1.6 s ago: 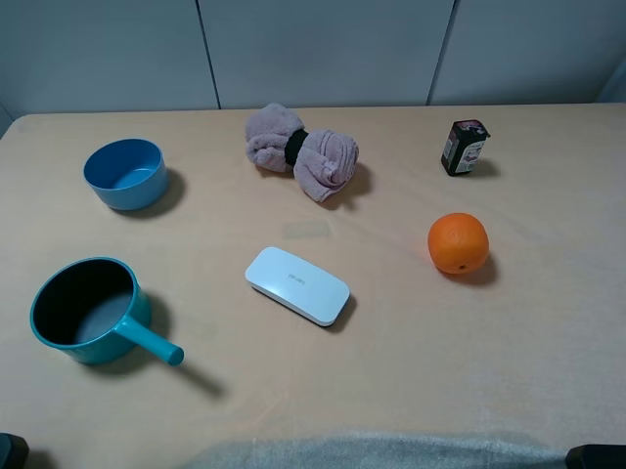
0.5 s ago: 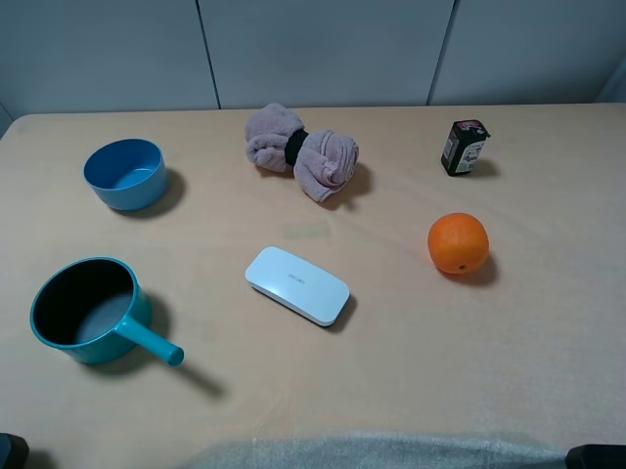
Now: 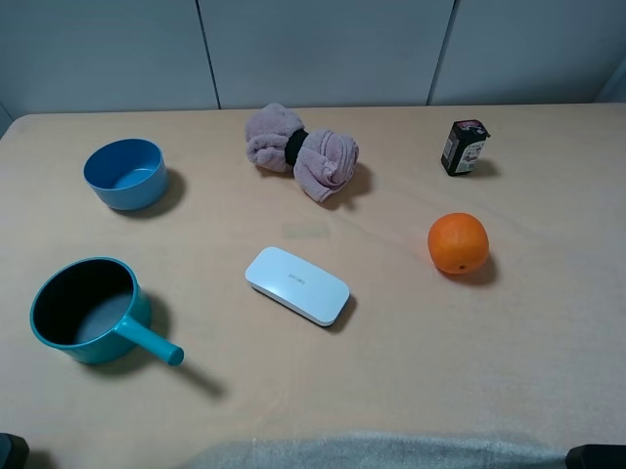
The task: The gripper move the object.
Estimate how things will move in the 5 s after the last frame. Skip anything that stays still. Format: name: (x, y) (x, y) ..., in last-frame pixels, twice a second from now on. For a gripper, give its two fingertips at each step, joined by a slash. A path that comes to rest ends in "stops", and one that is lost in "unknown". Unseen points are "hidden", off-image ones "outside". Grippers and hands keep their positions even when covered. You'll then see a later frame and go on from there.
black robot gripper: outside outside outside (607, 224)/(624, 213) (573, 202)/(624, 192) (513, 206)/(581, 196) (463, 221)/(536, 208) (451, 238)/(521, 219) (444, 238)/(512, 219) (437, 241)/(502, 222) (427, 238)/(491, 218)

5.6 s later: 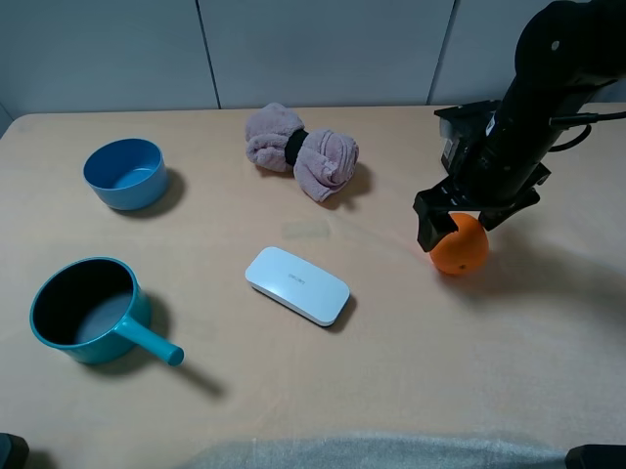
orange fruit: (459, 244) (454, 246) (455, 246) (455, 246) (455, 245) (454, 245) (453, 245) (454, 245) (454, 245) (453, 237) (451, 229)
black robot gripper: (425, 250)/(487, 229) (424, 260)/(483, 239) (424, 261)/(484, 239) (424, 264)/(484, 242) (424, 266)/(483, 245) (422, 266)/(482, 244) (420, 264)/(479, 242) (421, 264)/(480, 241) (421, 269)/(480, 246) (423, 260)/(478, 238) (424, 249)/(476, 230)

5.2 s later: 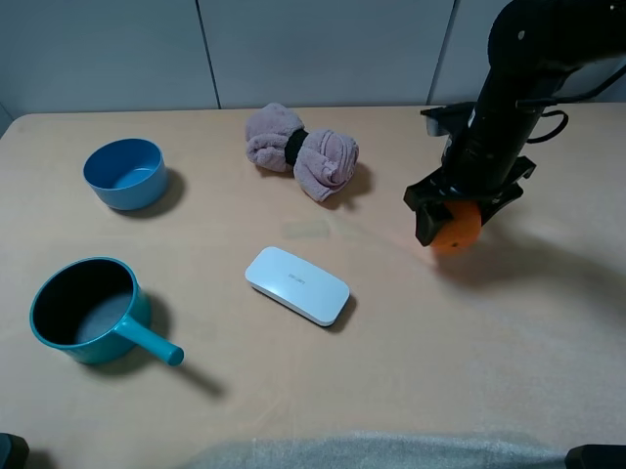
orange fruit: (451, 225) (448, 184) (445, 144) (387, 128) (300, 131) (267, 149) (251, 171) (247, 183) (247, 190) (246, 195) (245, 196)
black robot gripper: (424, 244)/(475, 226) (420, 206)/(474, 187) (416, 167)/(473, 149) (358, 154)/(413, 131) (274, 160)/(325, 133) (243, 177)/(291, 148) (228, 198)/(274, 169) (226, 209)/(270, 180) (226, 216)/(270, 188) (227, 221)/(270, 193) (227, 222)/(271, 193)

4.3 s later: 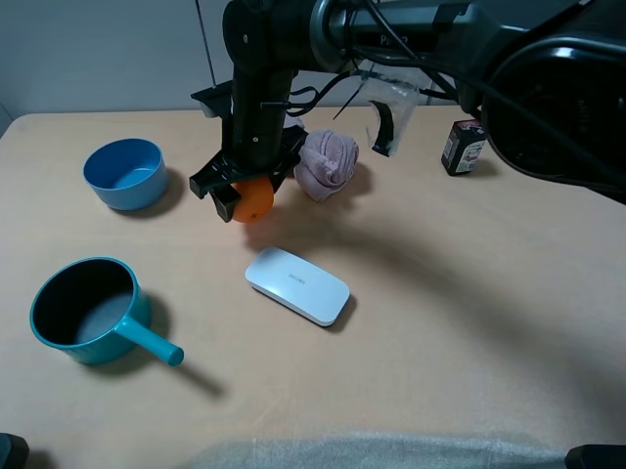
black robot gripper: (227, 221)/(270, 193) (227, 221)/(270, 193) (226, 223)/(274, 193) (225, 224)/(277, 192) (258, 153)/(319, 127) (300, 64)/(370, 47) (461, 34)/(544, 29) outside outside outside outside

